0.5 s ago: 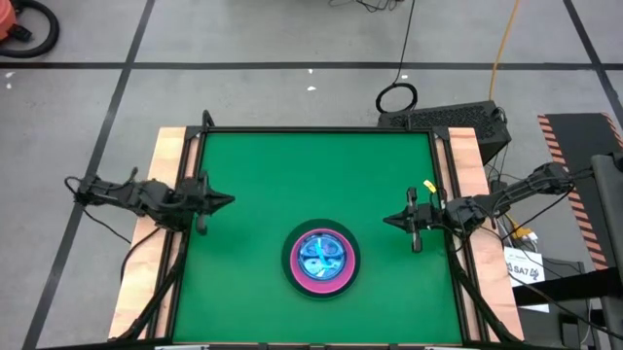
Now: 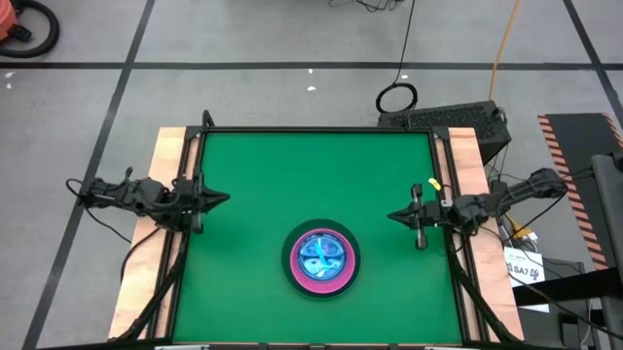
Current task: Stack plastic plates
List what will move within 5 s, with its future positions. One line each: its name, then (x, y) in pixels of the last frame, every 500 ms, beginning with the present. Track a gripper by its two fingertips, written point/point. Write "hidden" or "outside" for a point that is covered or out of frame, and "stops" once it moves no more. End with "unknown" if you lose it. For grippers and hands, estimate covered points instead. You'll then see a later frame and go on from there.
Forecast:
robot's left gripper: (230, 197)/(230, 198) (239, 203)/(239, 204) (241, 207)/(241, 208) (242, 206)/(242, 207) stops

